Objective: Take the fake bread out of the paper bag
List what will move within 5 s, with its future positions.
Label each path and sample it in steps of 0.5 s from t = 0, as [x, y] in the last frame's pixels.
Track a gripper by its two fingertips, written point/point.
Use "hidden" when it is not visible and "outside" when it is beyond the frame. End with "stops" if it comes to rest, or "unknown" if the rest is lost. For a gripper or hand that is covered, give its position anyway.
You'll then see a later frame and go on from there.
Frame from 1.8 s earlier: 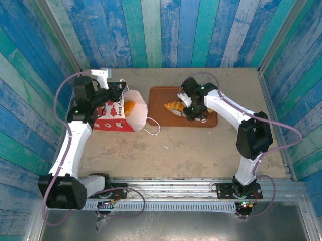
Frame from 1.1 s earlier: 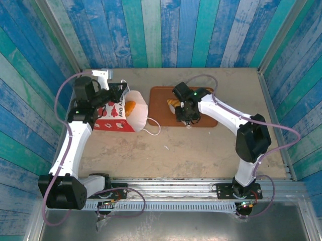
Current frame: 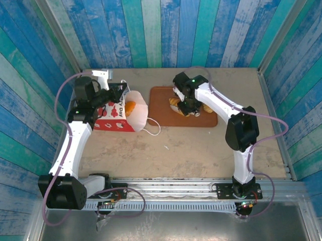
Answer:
golden croissant: [180, 106] hidden hidden hidden hidden [195, 100] stops
white-tipped tongs: [183, 106] [191, 102] [195, 101] [194, 100] [200, 99] [213, 100] [212, 100] [211, 101] [211, 98] [172, 121] [150, 125]
robot's right gripper: [185, 113]/[192, 109] [189, 110]/[199, 108] [192, 107]/[201, 107] [191, 106]/[201, 106] [194, 101]/[206, 101] [210, 104]/[220, 106] [207, 106]/[215, 107] [209, 105]/[218, 107] [210, 104]/[219, 105] [172, 127]/[177, 123] [152, 132]/[158, 130]

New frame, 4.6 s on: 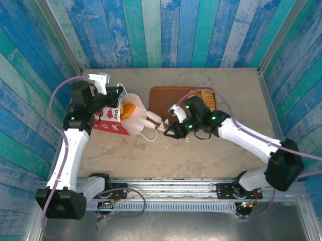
pale striped croissant: [127, 111] [127, 111] [128, 111] [128, 109] [127, 110] [128, 110] [129, 115] [131, 119] [148, 110] [168, 102] [170, 108]
white-tipped tongs: [162, 127] [149, 124] [143, 121] [141, 119] [139, 118] [142, 117] [145, 122] [149, 125] [164, 119] [179, 115] [179, 120]
robot's right gripper: [165, 133]/[170, 129] [150, 130]/[156, 128] [141, 125]/[148, 126] [138, 124]/[145, 125] [136, 122]/[142, 123] [140, 123]/[145, 122] [151, 126]/[156, 123] [152, 133]/[156, 128] [167, 126]/[171, 120] [185, 120]/[190, 115] [183, 124]/[187, 118]

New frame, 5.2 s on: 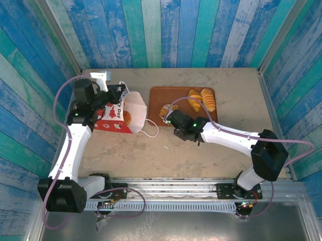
pale striped croissant: [169, 110] [173, 112] [173, 113] [172, 113] [175, 111] [176, 111] [178, 107] [180, 103] [181, 99] stops
white-tipped tongs: [178, 122] [182, 123] [185, 121] [182, 122] [185, 121] [185, 119] [186, 116] [188, 111] [190, 107] [192, 107] [194, 107]
robot's right gripper: [181, 128]/[185, 121] [184, 133]/[189, 126] [187, 128]/[195, 123] [179, 131]/[188, 128] [185, 129]/[193, 126] [186, 127]/[195, 124] [183, 127]/[191, 124] [186, 119]/[193, 117] [188, 115]/[195, 113] [186, 114]/[194, 112] [192, 112]/[200, 110]

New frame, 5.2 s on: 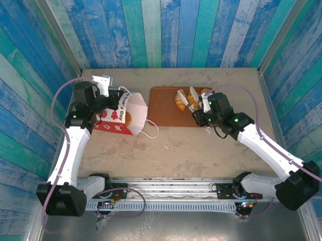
white-tipped tongs: [195, 107] [162, 130] [143, 133] [138, 132] [136, 131] [134, 130] [132, 129] [135, 129] [138, 129] [134, 128] [139, 128]
robot's right gripper: [193, 114]/[201, 112] [166, 137]/[171, 132] [145, 141]/[150, 135] [145, 141]/[150, 134] [142, 138]/[148, 131] [142, 137]/[149, 130] [139, 135]/[146, 127] [141, 137]/[147, 131] [146, 137]/[151, 131] stops

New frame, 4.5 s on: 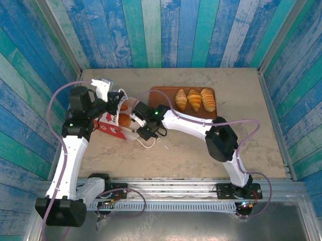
round brown bun: [123, 121] [127, 123] [129, 124] [128, 124] [133, 124] [142, 123] [181, 115] [198, 116] [205, 119] stops
white-tipped tongs: [134, 128] [139, 128] [141, 128] [138, 128] [146, 128] [156, 129] [194, 125] [207, 127] [211, 128] stops
robot's right gripper: [142, 136]/[148, 129] [144, 137]/[149, 131] [149, 137]/[155, 130] [145, 136]/[152, 129] [151, 136]/[156, 129] [160, 138]/[166, 132] [195, 132]/[202, 129] [210, 134]/[219, 134] stops

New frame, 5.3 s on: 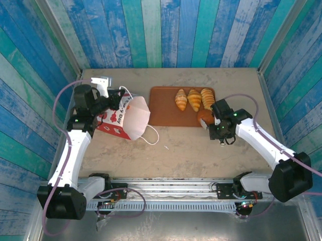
red and white paper bag: [123, 116] [123, 116] [123, 116] [123, 116] [123, 116] [122, 116] [120, 116] [117, 119] stops
white-tipped tongs: [213, 127] [215, 127] [215, 126] [215, 124] [212, 122] [210, 120] [195, 117] [172, 126] [147, 137] [127, 135] [123, 133]
robot's left gripper: [124, 91]/[124, 91] [124, 91]/[124, 91] [124, 91]/[124, 91] [124, 91]/[124, 91] [124, 91]/[124, 91] [124, 91]/[124, 91] [115, 92]/[115, 92] [110, 94]/[110, 94] [106, 95]/[106, 95] stops
robot's right gripper: [211, 135]/[220, 135] [213, 135]/[223, 134] [211, 134]/[221, 133] [212, 132]/[222, 131] [210, 129]/[221, 128] [211, 128]/[221, 127] [195, 122]/[202, 120] [177, 135]/[182, 130] [151, 148]/[155, 141] [132, 143]/[138, 136] [126, 138]/[133, 132]

